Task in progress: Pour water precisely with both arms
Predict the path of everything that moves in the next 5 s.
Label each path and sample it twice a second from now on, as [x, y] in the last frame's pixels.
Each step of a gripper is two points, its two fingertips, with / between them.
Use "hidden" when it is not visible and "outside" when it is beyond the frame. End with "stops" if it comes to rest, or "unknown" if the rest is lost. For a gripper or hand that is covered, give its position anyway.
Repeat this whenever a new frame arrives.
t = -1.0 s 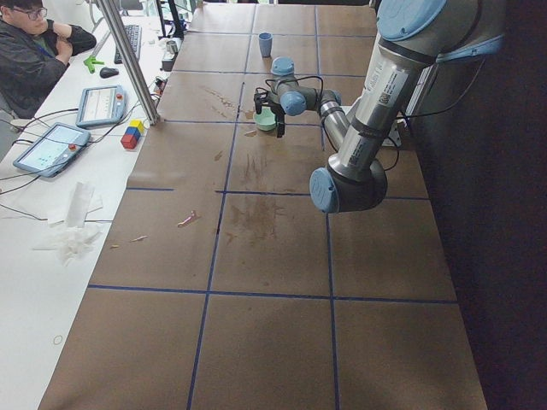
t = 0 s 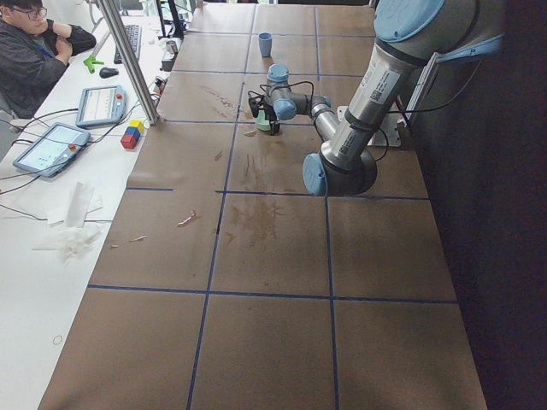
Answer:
light green bowl: [266, 121] [265, 120] [265, 119] [262, 124] [258, 132] [254, 150] [249, 189] hidden hidden hidden hidden
robot's left gripper: [273, 135]/[268, 121] [273, 134]/[271, 127] [272, 129]/[272, 128] [267, 125]/[267, 125] [264, 132]/[264, 131] [259, 163]/[259, 162] [251, 200]/[252, 199] [254, 233]/[254, 232] [255, 246]/[255, 245] [255, 249]/[255, 248] [251, 253]/[253, 239]

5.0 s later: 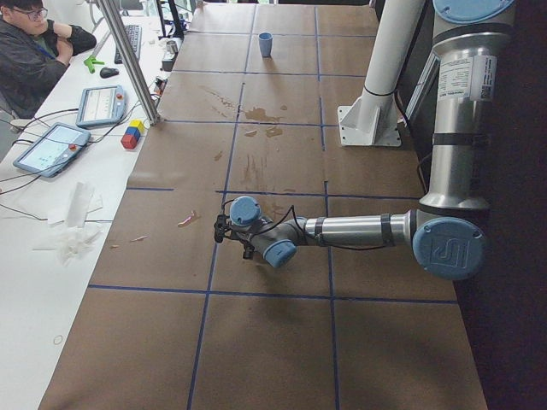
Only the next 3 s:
robot's left gripper: [251, 253]/[253, 239] [246, 253]/[250, 229] [233, 267]/[241, 242] [224, 284]/[236, 257] [231, 299]/[241, 268] [247, 314]/[255, 283] [251, 313]/[258, 281]

